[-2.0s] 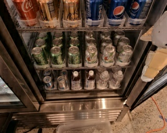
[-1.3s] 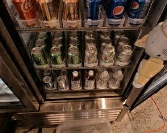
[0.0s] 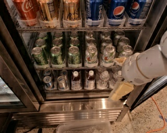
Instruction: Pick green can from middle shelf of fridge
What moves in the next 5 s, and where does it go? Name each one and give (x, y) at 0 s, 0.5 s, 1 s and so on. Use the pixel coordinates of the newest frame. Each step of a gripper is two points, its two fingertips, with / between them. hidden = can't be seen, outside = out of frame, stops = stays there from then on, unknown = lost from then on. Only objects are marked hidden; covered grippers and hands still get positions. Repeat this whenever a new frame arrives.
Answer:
robot gripper: (111, 100)/(114, 60) (96, 104)/(100, 64) (88, 105)/(94, 64) (80, 104)/(91, 66) (71, 100)/(87, 66) (66, 93)/(88, 62) (65, 90)/(89, 60) (65, 87)/(90, 59) (62, 84)/(88, 59) (57, 82)/(86, 60) (57, 76)/(86, 59)

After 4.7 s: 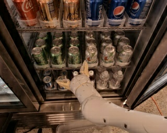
robot gripper: (56, 81)/(85, 61) (59, 73)/(86, 58) (64, 66)/(85, 57) (67, 63)/(85, 56) (67, 62)/(84, 56) (67, 61)/(83, 55) (65, 59)/(81, 53) (65, 58)/(81, 52) (65, 56)/(81, 51) stops

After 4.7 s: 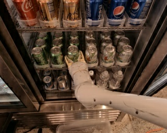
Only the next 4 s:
green soda can: (73, 55) (73, 54) (72, 52) (72, 49) (76, 52) (82, 57) (91, 56) (99, 55) (98, 57)
green soda can: (74, 46) (74, 46) (74, 47) (74, 48) (74, 52) (74, 55) stops
green soda can: (74, 39) (74, 39) (74, 40) (74, 41) (74, 44) (74, 47) stops
robot gripper: (66, 56)/(80, 51) (65, 56)/(80, 51) (65, 54)/(80, 48) (65, 51)/(80, 45) (68, 55)/(84, 48) (73, 61)/(90, 54) (83, 61)/(99, 53) (90, 59)/(107, 51) (89, 62)/(106, 52)

